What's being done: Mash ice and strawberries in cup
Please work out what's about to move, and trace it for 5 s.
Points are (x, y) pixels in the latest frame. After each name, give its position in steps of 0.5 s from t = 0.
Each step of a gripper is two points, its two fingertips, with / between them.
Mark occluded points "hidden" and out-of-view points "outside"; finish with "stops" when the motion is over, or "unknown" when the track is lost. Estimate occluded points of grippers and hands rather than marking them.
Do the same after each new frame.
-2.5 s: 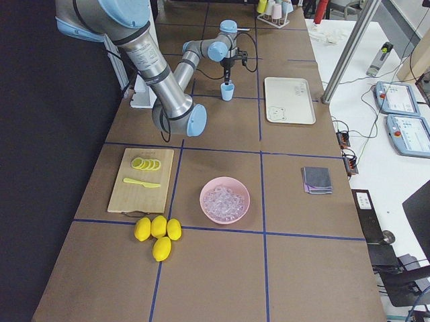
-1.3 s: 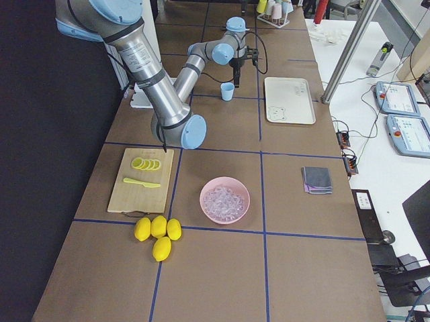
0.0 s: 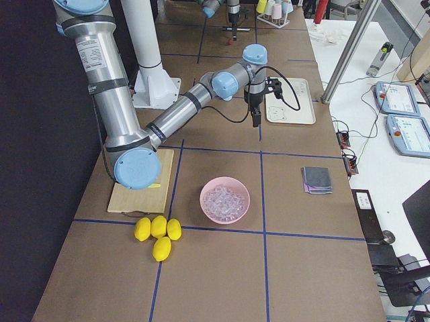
red strawberry: (230, 42) (230, 42) (230, 42) (230, 42) (230, 42) (230, 42) (231, 40) (232, 43) (230, 58) (229, 72) hidden
robot's left gripper: (234, 34)/(234, 40) (232, 36)/(231, 42) (230, 37)/(229, 43) (229, 38)/(229, 43) (229, 40)/(229, 44) (229, 41)/(228, 43) (229, 40)/(229, 42) (233, 38)/(233, 40) (229, 55)/(229, 58) (227, 74)/(227, 77) (226, 78)/(227, 80)
robot's right gripper: (251, 111)/(255, 126) (251, 111)/(255, 127) (251, 111)/(255, 127) (251, 111)/(256, 126) (252, 111)/(256, 126) (252, 111)/(256, 126) (252, 112)/(256, 127) (252, 116)/(255, 131) (248, 125)/(252, 141) (246, 128)/(249, 144) (245, 128)/(249, 145)

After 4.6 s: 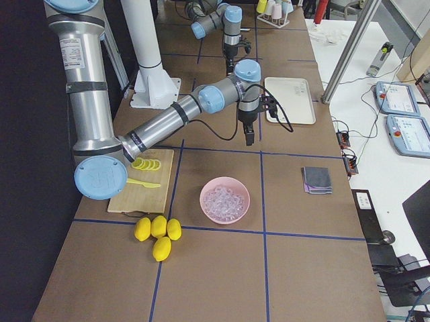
robot's left gripper: (227, 76)/(227, 78) (226, 79)/(227, 81) (227, 81)/(227, 84) (227, 74)/(228, 81) (235, 54)/(235, 62) (250, 31)/(247, 38) (258, 13)/(255, 21) (255, 6)/(252, 13) (251, 8)/(249, 15) (249, 18)/(250, 24) (242, 24)/(242, 30)
robot's right gripper: (246, 128)/(249, 145) (245, 128)/(248, 145) (245, 128)/(248, 145) (246, 129)/(249, 145) (243, 142)/(247, 160) (244, 178)/(250, 201) (243, 192)/(248, 215) stops

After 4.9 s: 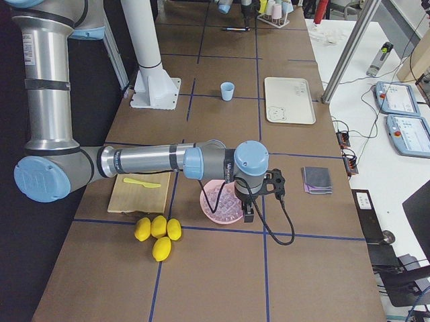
metal muddler with black tip: (236, 29) (236, 29) (236, 29) (236, 29) (236, 29) (236, 29) (236, 28) (240, 26) (243, 23) (251, 21) (260, 18)
robot's left gripper: (243, 24)/(244, 30) (239, 23)/(240, 29) (240, 24)/(240, 30) (241, 25)/(241, 31) (241, 26)/(241, 32) (241, 27)/(241, 32) (241, 28)/(241, 31) (242, 28)/(242, 30) (248, 23)/(248, 25) (265, 15)/(264, 16) (280, 7)/(278, 9)

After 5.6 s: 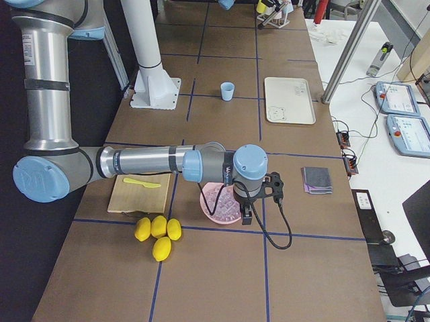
metal muddler with black tip: (271, 15) (266, 28) (261, 40) (254, 48) (246, 54) (244, 58) (242, 62) (240, 66) (238, 68) (237, 71) (237, 73)
robot's left gripper: (281, 10)/(279, 12) (271, 18)/(268, 19) (268, 34)/(264, 34) (256, 43)/(253, 42) (252, 48)/(248, 48) (247, 54)/(243, 53) (246, 56)/(243, 56) (246, 60)/(242, 59) (245, 62)/(242, 62) (243, 64)/(239, 64) (243, 66)/(239, 66)

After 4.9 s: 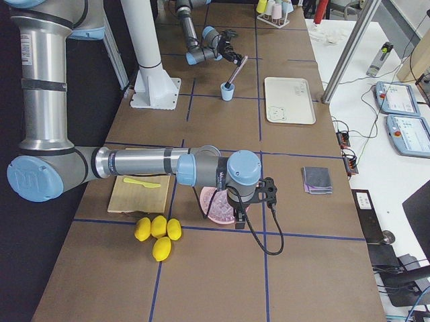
metal muddler with black tip: (236, 72) (237, 74) (237, 74) (237, 73) (237, 73) (239, 54) (241, 41) (242, 32) (242, 26) (240, 24) (238, 21)
robot's left gripper: (243, 66)/(239, 66) (243, 67)/(240, 67) (243, 68)/(240, 68) (242, 69)/(239, 69) (243, 67)/(240, 67) (247, 49)/(243, 49) (248, 32)/(245, 32) (253, 31)/(252, 32) (247, 26)/(247, 28) (246, 24)/(246, 26) (246, 20)/(246, 22)
robot's right gripper: (236, 198)/(238, 223) (236, 198)/(238, 223) (236, 198)/(238, 223) (236, 199)/(237, 223) (235, 199)/(237, 223) (236, 197)/(238, 222) (237, 195)/(239, 220) (235, 191)/(238, 215) stops

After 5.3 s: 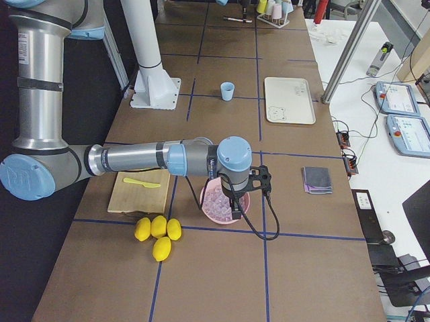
metal muddler with black tip: (237, 19) (237, 21) (236, 22) (236, 26) stops
robot's left gripper: (243, 21)/(242, 23) (241, 22)/(241, 24) (242, 23)/(242, 25) (242, 24)/(241, 26) (241, 21)/(240, 27) (242, 20)/(241, 26) (244, 5)/(241, 11) outside outside stops
robot's right gripper: (233, 190)/(236, 214) (234, 190)/(236, 214) (234, 189)/(237, 213) (234, 189)/(237, 213) (234, 189)/(237, 213) (234, 188)/(237, 212) (234, 189)/(236, 214) (233, 191)/(235, 215) (230, 194)/(232, 218) (228, 199)/(229, 224) (231, 198)/(232, 223)

